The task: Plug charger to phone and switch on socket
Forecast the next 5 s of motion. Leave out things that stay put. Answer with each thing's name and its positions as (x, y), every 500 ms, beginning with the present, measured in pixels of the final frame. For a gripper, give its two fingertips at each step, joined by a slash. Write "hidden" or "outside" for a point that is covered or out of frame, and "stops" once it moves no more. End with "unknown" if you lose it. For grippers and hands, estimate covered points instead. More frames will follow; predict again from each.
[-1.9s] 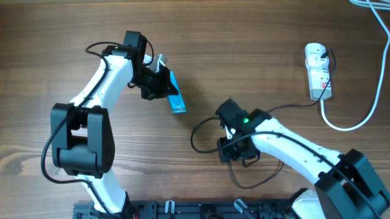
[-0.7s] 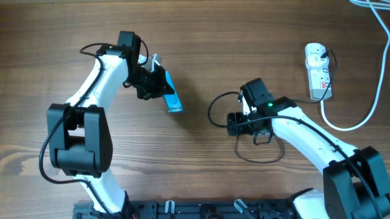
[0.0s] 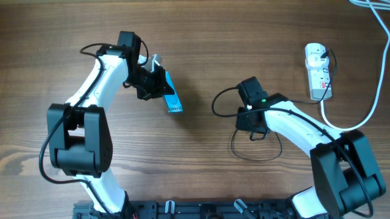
phone with blue screen: (171, 91) (171, 91) (171, 91) (171, 91) (171, 91) (171, 91) (171, 91) (171, 91) (172, 83) (173, 73) (174, 68)
black charging cable: (280, 116) (275, 117) (274, 116) (274, 116) (273, 116) (273, 117) (273, 116) (272, 116) (266, 115) (259, 113) (251, 111)
robot's left gripper: (172, 94)/(173, 93) (172, 94)/(173, 94) (172, 94)/(173, 94) (172, 94)/(173, 94) (172, 94)/(173, 94) (173, 94)/(173, 94) (173, 94)/(173, 94) (173, 94)/(173, 94) (173, 93)/(173, 93) (180, 71)/(180, 70) (182, 67)/(182, 67)
robot's right gripper: (242, 124)/(253, 126) (239, 115)/(256, 119) (236, 115)/(248, 119) (234, 114)/(240, 115) (233, 117)/(242, 121) (243, 127)/(244, 127) (228, 118)/(236, 122) (228, 115)/(234, 117) (230, 116)/(231, 116) (200, 115)/(200, 114) (185, 110)/(185, 110)

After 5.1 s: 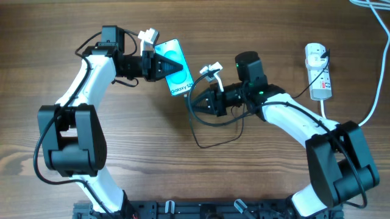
phone with blue screen: (174, 68) (174, 70) (174, 71) (181, 74) (175, 72) (178, 73) (178, 73) (178, 73) (177, 72) stops
robot's left gripper: (182, 68)/(182, 67) (181, 70)/(181, 70) (181, 71)/(181, 71) (188, 75)/(188, 75) (182, 73)/(182, 72) stops

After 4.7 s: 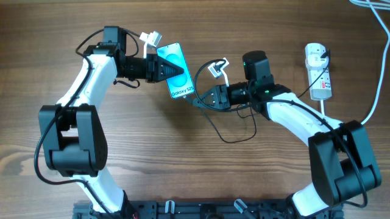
black charging cable: (257, 107) (254, 109) (251, 111) (261, 114) (283, 116) (282, 117) (280, 116) (262, 113) (248, 111) stops
robot's right gripper: (194, 102)/(194, 102) (193, 102)/(193, 102) (185, 106)/(186, 106) (196, 116)/(196, 116) (242, 121)/(243, 121) (237, 127)/(240, 126) (237, 128)/(237, 128) (195, 118)/(195, 118) (184, 114)/(184, 114) (184, 111)/(184, 110) (184, 110)/(184, 110)

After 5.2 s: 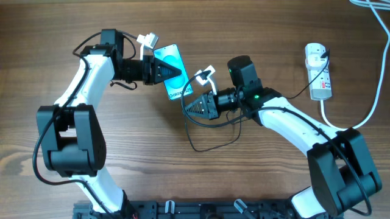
robot's right gripper: (184, 111)/(184, 110) (184, 110)/(184, 110) (183, 109)/(183, 109) (183, 109)/(183, 109) (183, 109)/(183, 109) (185, 110)/(185, 110) (191, 108)/(191, 108) (194, 105)/(194, 105) (190, 113)/(190, 113) stops

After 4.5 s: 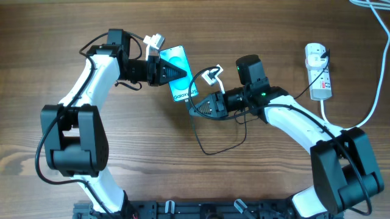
phone with blue screen: (179, 73) (179, 73) (179, 73) (179, 73) (179, 73) (178, 72) (175, 69) (172, 65) (179, 74) (182, 73) (195, 80)
robot's left gripper: (186, 74)/(186, 74) (184, 73)/(184, 73) (184, 73)/(184, 73) (186, 74)/(186, 74) (186, 74)/(186, 74) (185, 73)/(185, 73) (182, 69)/(182, 69) (181, 66)/(181, 66) (187, 75)/(187, 74) (191, 74)/(191, 74) (188, 77)/(192, 73)
robot's right gripper: (190, 112)/(190, 112) (190, 112)/(190, 112) (190, 112)/(190, 112) (190, 112)/(190, 112) (191, 111)/(191, 111) (190, 107)/(190, 107) (188, 102)/(188, 102) (186, 97)/(187, 97) (188, 93)/(190, 90) (190, 88)/(191, 87) (192, 92)/(192, 92)

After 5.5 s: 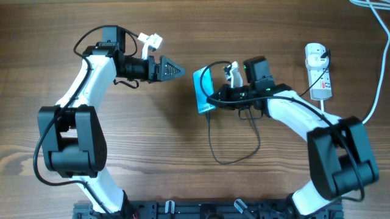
phone with blue screen: (205, 89) (195, 98) (196, 95) (204, 90) (211, 86) (215, 83) (218, 82) (221, 81) stops
robot's left gripper: (174, 74)/(184, 72) (166, 76)/(181, 75) (154, 78)/(174, 79) (150, 79)/(171, 80) stops
robot's right gripper: (208, 101)/(208, 101) (199, 109)/(200, 109) (197, 105)/(204, 107) (196, 99)/(213, 100) (199, 93)/(222, 96) (205, 92)/(231, 94) (200, 96)/(225, 92) (209, 92)/(235, 90) (257, 41)/(287, 46) (339, 43)/(365, 64) (337, 68)/(360, 88)

